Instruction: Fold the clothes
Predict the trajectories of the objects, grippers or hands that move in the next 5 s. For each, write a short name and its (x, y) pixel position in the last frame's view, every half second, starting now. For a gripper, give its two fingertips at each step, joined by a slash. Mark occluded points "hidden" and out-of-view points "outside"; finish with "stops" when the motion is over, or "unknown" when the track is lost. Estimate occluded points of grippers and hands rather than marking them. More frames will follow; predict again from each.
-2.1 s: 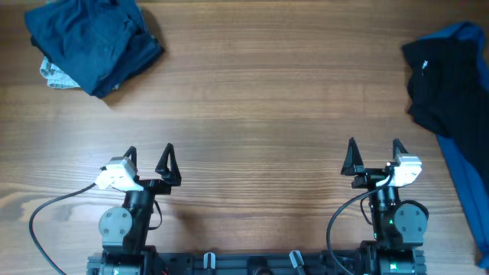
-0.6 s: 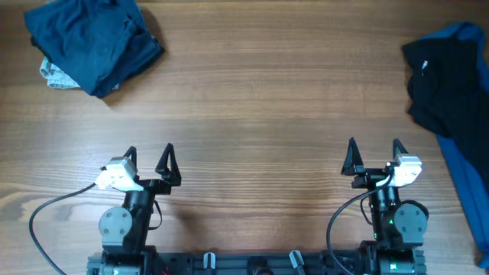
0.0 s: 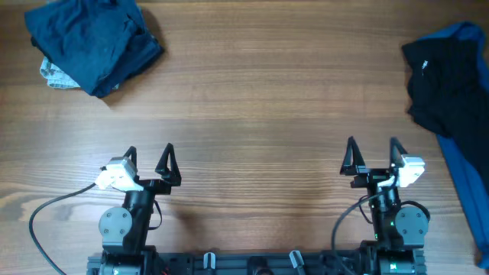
black polo shirt: (454, 98) (454, 98) (454, 98) (454, 98) (454, 98) (454, 98) (454, 98) (454, 98) (454, 98) (451, 99) (439, 105)
robot's right gripper: (353, 138)/(390, 139) (358, 138)/(380, 132) (365, 78)/(402, 85) (419, 39)/(453, 60) (424, 60)/(456, 80) (417, 74)/(447, 84) (404, 81)/(432, 85) (413, 83)/(430, 85) (415, 83)/(429, 85) (420, 83)/(420, 83) (421, 43)/(421, 43)

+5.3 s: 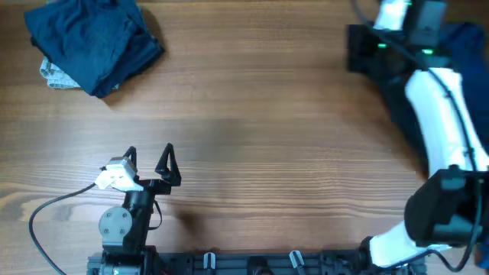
black polo shirt: (432, 108) (351, 114) (287, 119) stops
robot's left gripper: (133, 148)/(167, 144) (133, 148)/(167, 144) (133, 148)/(167, 144) (133, 148)/(167, 144) (135, 148)/(167, 144) (137, 149)/(166, 143) (137, 149)/(166, 143) (137, 149)/(166, 143) (137, 149)/(166, 143) (149, 147)/(174, 143) (154, 125)/(183, 127)
robot's right gripper: (350, 32)/(350, 32) (212, 76)/(212, 76) (185, 110)/(216, 97) (305, 94)/(346, 103) (325, 152)/(359, 177) (337, 162)/(361, 193) (340, 162)/(361, 191) (337, 164)/(353, 187) (341, 171)/(348, 180) (343, 172)/(345, 176) (340, 170)/(343, 174)

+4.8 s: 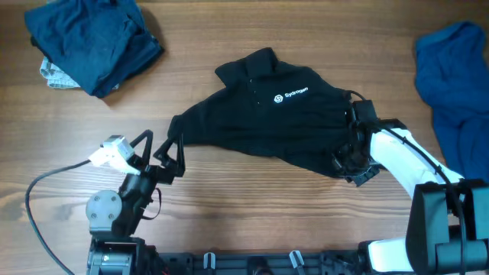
black polo shirt: (287, 119) (287, 119) (287, 119) (287, 119) (287, 119) (287, 119) (287, 119) (285, 118) (283, 118) (280, 126) (276, 133)
robot's left gripper: (149, 130)/(177, 129) (164, 120)/(190, 109) (163, 141)/(187, 120) (156, 137)/(182, 115) (162, 148)/(192, 130) (159, 146)/(190, 131) (163, 144)/(193, 129) (175, 139)/(183, 136) (179, 117)/(179, 117) (162, 106)/(163, 106) (142, 125)/(142, 125)
robot's right gripper: (342, 172)/(345, 176) (339, 168)/(342, 172) (338, 168)/(342, 172) (337, 167)/(341, 171) (337, 167)/(341, 171) (337, 166)/(341, 171) (337, 167)/(340, 171) (338, 170)/(338, 170) (345, 161)/(345, 161) (361, 140)/(362, 140) (398, 124)/(398, 124)

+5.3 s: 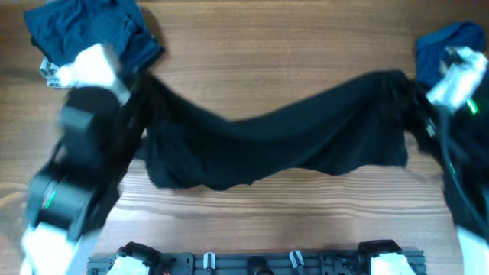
black polo shirt: (274, 137) (268, 113) (265, 102) (263, 102) (261, 101) (261, 101) (261, 101) (259, 103) (258, 105) stops
robot's left gripper: (146, 72)/(146, 72) (171, 19)/(180, 16) (169, 67)/(207, 59) (216, 156)/(253, 152) (224, 172)/(258, 175) (229, 170)/(258, 174) (238, 173)/(243, 174) (224, 186)/(225, 186) (225, 184)/(226, 184) stops
robot's right gripper: (384, 74)/(384, 74) (342, 18)/(352, 22) (340, 51)/(377, 65) (348, 72)/(383, 90) (351, 80)/(382, 100) (351, 79)/(382, 98) (351, 80)/(383, 99) (350, 82)/(382, 100) (349, 102)/(375, 120) (351, 108)/(372, 122) (364, 116)/(365, 116)

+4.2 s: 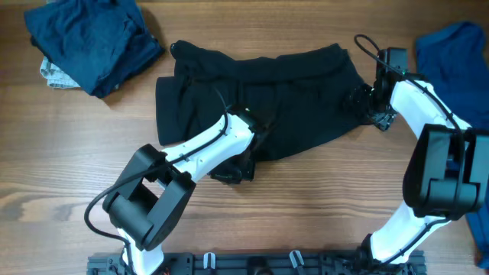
black polo shirt: (258, 105) (258, 106) (258, 108) (264, 125) (272, 133) (281, 101) (287, 75) (267, 34) (267, 32) (258, 102) (270, 54)
robot's left gripper: (226, 183)/(227, 183) (227, 181)/(228, 182) (222, 188)/(222, 188) (230, 199)/(230, 199) (225, 203)/(225, 203) (218, 83)/(219, 83) (182, 70)/(182, 70) outside (162, 9)/(163, 9) (204, 78)/(205, 78) outside
robot's right gripper: (349, 105)/(373, 121) (358, 111)/(371, 120) (365, 124)/(365, 124) (383, 134)/(383, 134) (395, 133)/(396, 133) (412, 55)/(413, 56) (462, 40)/(462, 40) outside (406, 8)/(406, 8) (374, 86)/(375, 86) outside

